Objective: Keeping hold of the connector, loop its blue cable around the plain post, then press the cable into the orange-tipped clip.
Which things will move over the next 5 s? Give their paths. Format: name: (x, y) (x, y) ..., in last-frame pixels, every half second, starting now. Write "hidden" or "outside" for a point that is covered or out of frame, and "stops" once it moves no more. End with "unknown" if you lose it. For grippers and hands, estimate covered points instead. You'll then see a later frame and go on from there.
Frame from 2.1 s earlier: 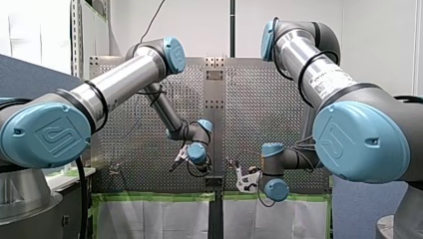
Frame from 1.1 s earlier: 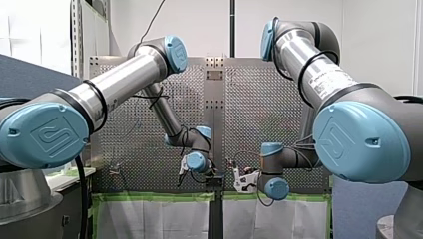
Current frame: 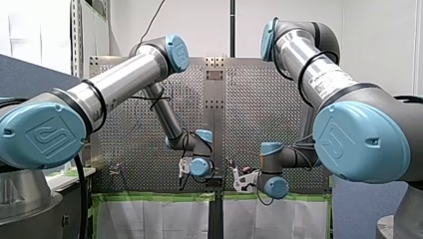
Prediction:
robot's left gripper: (210, 166) (211, 165) (212, 168) (214, 167) (219, 170) (221, 171) (220, 170) (222, 164) (225, 156) stops
robot's right gripper: (249, 174) (249, 174) (250, 174) (251, 173) (253, 172) (254, 176) (256, 172) (258, 170) (259, 166) (259, 161) (261, 160)

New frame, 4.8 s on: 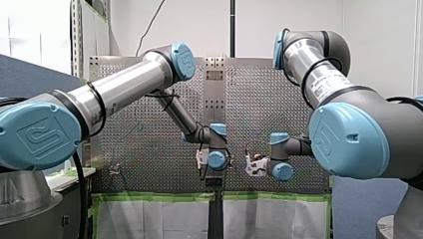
robot's left gripper: (225, 153) (222, 155) (218, 159) (218, 159) (216, 164) (215, 166) (220, 155) (218, 168) (223, 169) stops
robot's right gripper: (259, 160) (264, 160) (268, 163) stops

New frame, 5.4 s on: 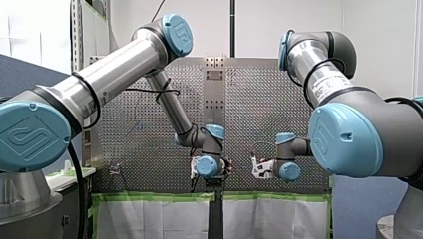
thin blue cable with connector: (201, 156) (201, 157) (201, 158) (199, 161) (198, 164) stops
robot's left gripper: (226, 167) (226, 167) (226, 167) (222, 168) (221, 169) (218, 174) (217, 174) (218, 173) (211, 172) (209, 172) (208, 173)
robot's right gripper: (266, 165) (266, 165) (268, 171) (267, 186) (259, 190) (257, 195) (256, 181) (256, 180) (253, 177) (251, 176) (250, 176)

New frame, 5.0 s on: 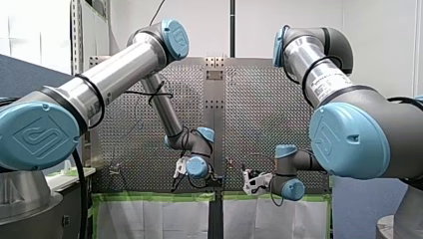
robot's left gripper: (208, 173) (209, 173) (210, 172) (211, 172) (207, 159) (203, 152) (196, 154) (204, 146) (207, 147) (204, 149) (199, 147)

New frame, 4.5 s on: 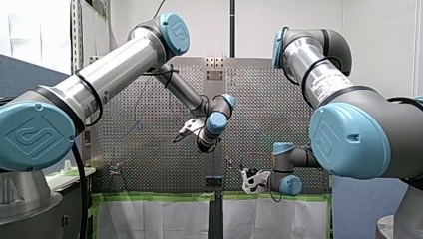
robot's left gripper: (204, 149) (199, 147) (199, 149) (200, 161) (203, 159) (200, 158) (202, 163) (203, 165) (203, 180) (200, 181) (196, 185)

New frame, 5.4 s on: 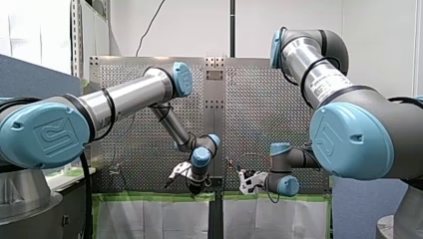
robot's left gripper: (196, 192) (199, 192) (196, 195) (199, 193) (196, 186) (199, 182) (202, 177) (205, 178) (209, 177) (208, 172) (210, 172)
robot's right gripper: (245, 176) (245, 176) (246, 176) (247, 176) (247, 176) (247, 176) (247, 176) (254, 175) (261, 174) stops

